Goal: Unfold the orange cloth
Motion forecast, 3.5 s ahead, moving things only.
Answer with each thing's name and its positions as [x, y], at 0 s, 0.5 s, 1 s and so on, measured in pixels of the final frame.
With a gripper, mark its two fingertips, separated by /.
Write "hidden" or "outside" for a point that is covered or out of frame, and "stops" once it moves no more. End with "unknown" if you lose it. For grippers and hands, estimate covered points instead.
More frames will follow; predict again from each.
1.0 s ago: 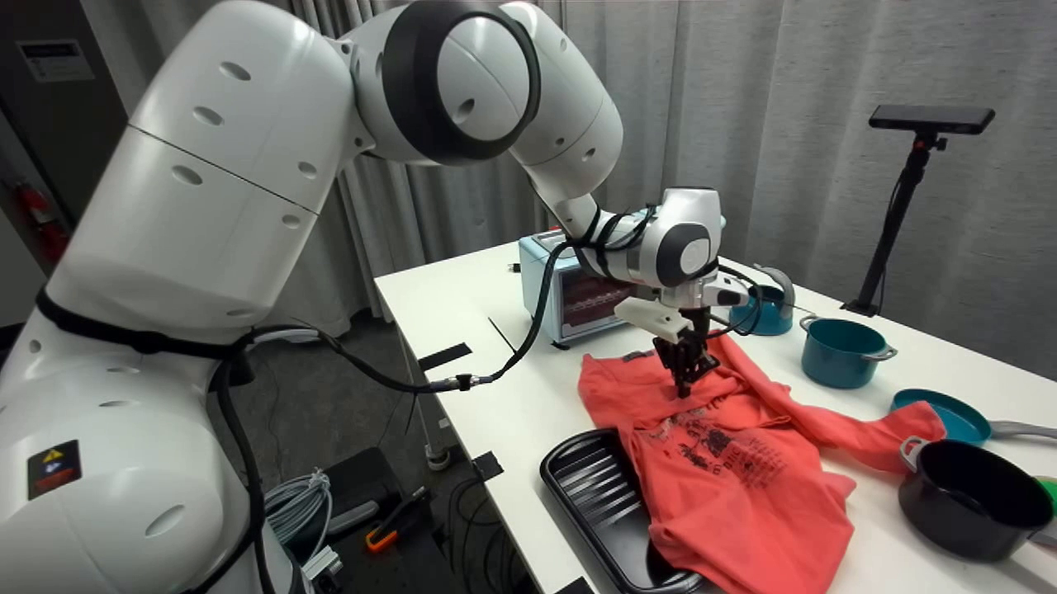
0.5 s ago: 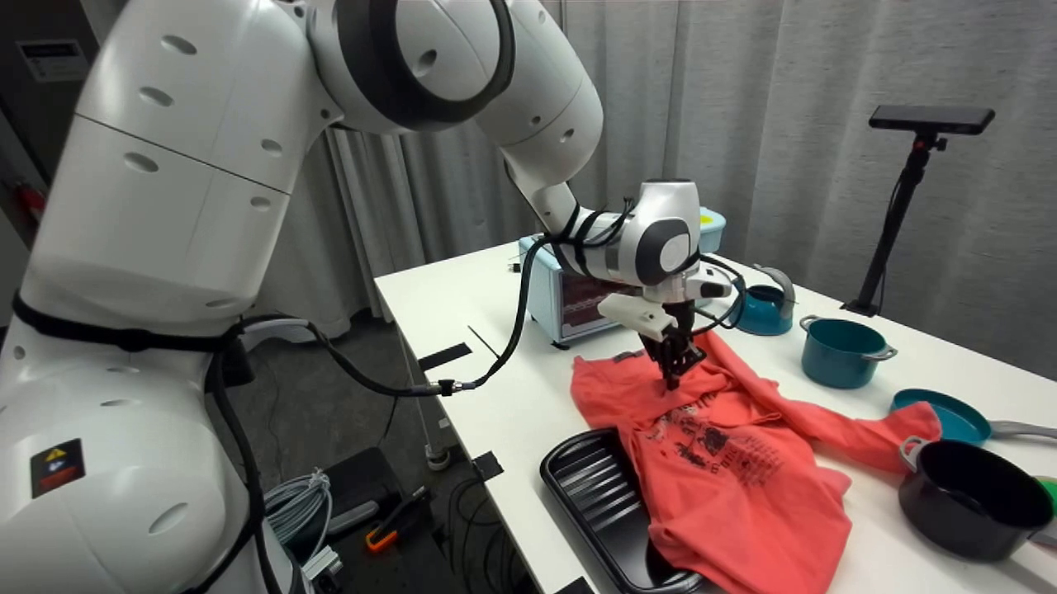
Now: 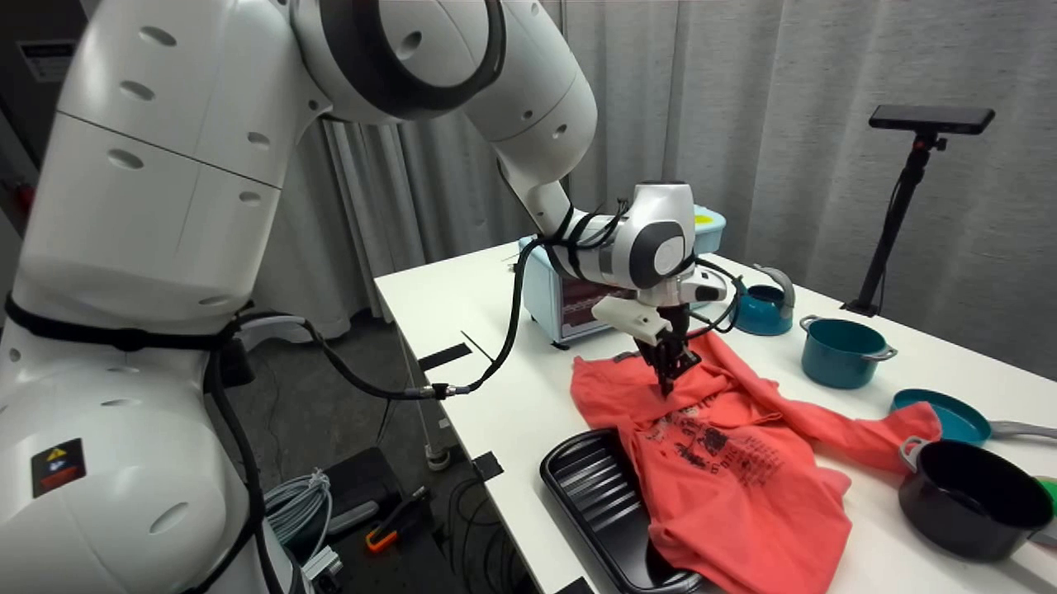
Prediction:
gripper: [667, 390]/[665, 389] [664, 391]/[663, 390] [633, 398]/[632, 398] [575, 424]/[573, 423] [549, 429]/[538, 424] [587, 440]/[548, 417] [643, 408]/[596, 382] [669, 374]/[625, 347]

